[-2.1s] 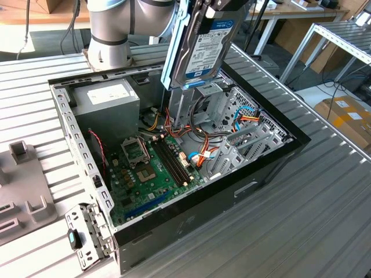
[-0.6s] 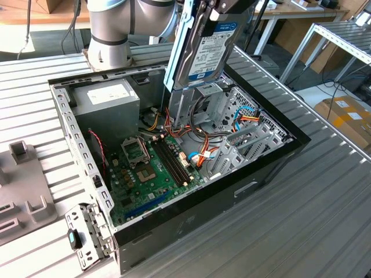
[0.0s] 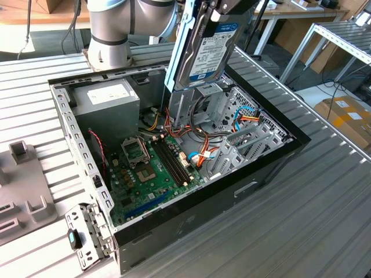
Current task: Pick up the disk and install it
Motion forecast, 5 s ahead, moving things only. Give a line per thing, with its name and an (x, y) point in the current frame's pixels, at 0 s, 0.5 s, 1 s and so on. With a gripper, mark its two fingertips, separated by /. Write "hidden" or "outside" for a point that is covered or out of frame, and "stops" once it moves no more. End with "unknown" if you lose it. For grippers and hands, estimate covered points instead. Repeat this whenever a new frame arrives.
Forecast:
hard disk in blue caddy: (208, 45) (208, 45) (209, 46) (210, 47) (211, 48) (212, 48) (213, 49) (213, 50) (214, 51) (215, 51) (217, 55)
gripper: (195, 23)/(206, 36) (195, 24)/(207, 36) (196, 24)/(208, 37) (198, 25)/(209, 38) (199, 26)/(210, 39) (200, 27)/(211, 39) (200, 27)/(212, 40) (201, 28)/(213, 41) (202, 29)/(214, 42) (203, 30)/(214, 43) (204, 32)/(216, 45)

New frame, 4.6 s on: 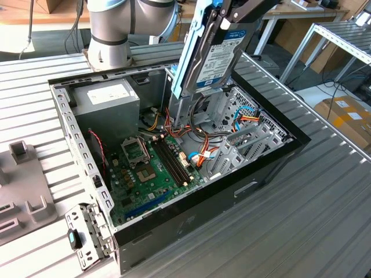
hard disk in blue caddy: (215, 52) (218, 56) (219, 59) (221, 61) (222, 63) (222, 66) (222, 68) (222, 70) (222, 72) (222, 74) (222, 75)
gripper: (203, 30)/(214, 43) (206, 34)/(217, 48) (209, 39)/(221, 52) (210, 40)/(222, 54) (211, 43)/(224, 56) (211, 45)/(224, 58) (211, 48)/(224, 61) (212, 50)/(224, 63) (212, 52)/(224, 65) (212, 53)/(224, 67) (212, 55)/(224, 69)

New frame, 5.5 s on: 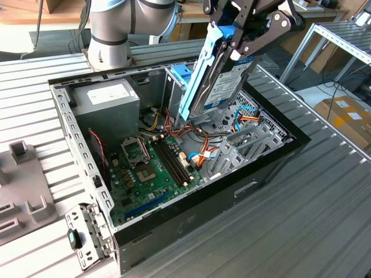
hard disk in blue caddy: (222, 77) (223, 78) (225, 80) (226, 81) (227, 83) (228, 84) (229, 86) (231, 87) (232, 89) (233, 90) (235, 92)
gripper: (212, 57)/(224, 71) (214, 58)/(225, 72) (216, 60)/(228, 73) (217, 61)/(229, 75) (218, 63)/(230, 76) (220, 65)/(231, 78) (221, 67)/(232, 80) (222, 68)/(233, 82) (223, 70)/(234, 83) (225, 71)/(236, 85) (227, 74)/(239, 87)

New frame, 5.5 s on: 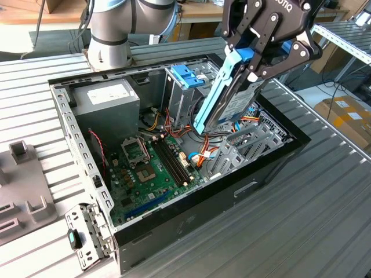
hard disk in blue caddy: (236, 94) (237, 96) (238, 97) (239, 99) (240, 100) (241, 101) (242, 103) (243, 104) (244, 105) stops
gripper: (228, 76)/(240, 89) (230, 78)/(242, 92) (231, 80)/(243, 94) (232, 81)/(244, 95) (233, 82)/(245, 96) (234, 83)/(246, 97) (235, 85)/(247, 99) (237, 86)/(249, 100) (238, 88)/(250, 102) (239, 89)/(251, 103) (240, 90)/(252, 104)

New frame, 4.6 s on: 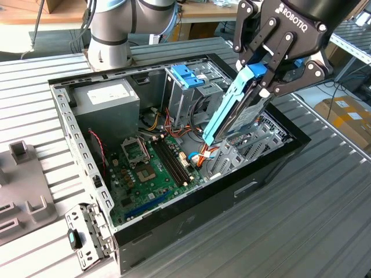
hard disk in blue caddy: (245, 106) (246, 107) (247, 108) (249, 109) (251, 111) (253, 112) (256, 111) (258, 111) (261, 110) (263, 109) (265, 109)
gripper: (239, 89)/(251, 103) (240, 90)/(252, 104) (241, 92)/(253, 106) (243, 93)/(255, 107) (246, 96)/(258, 110) (248, 96)/(261, 110) (251, 95)/(263, 109) (254, 95)/(267, 108) (256, 94)/(268, 108) (259, 93)/(271, 107) (261, 93)/(273, 106)

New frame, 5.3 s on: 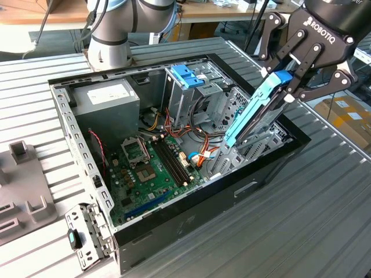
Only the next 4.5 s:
hard disk in blue caddy: (266, 108) (268, 108) (270, 107) (272, 106) (274, 106) stops
gripper: (262, 93)/(275, 106) (265, 92)/(277, 105) (267, 91)/(279, 104) (269, 91)/(281, 103) (271, 90)/(283, 103) (273, 89)/(285, 102) (274, 89)/(286, 102) (275, 89)/(287, 101) (274, 88)/(286, 101) (273, 88)/(284, 100)

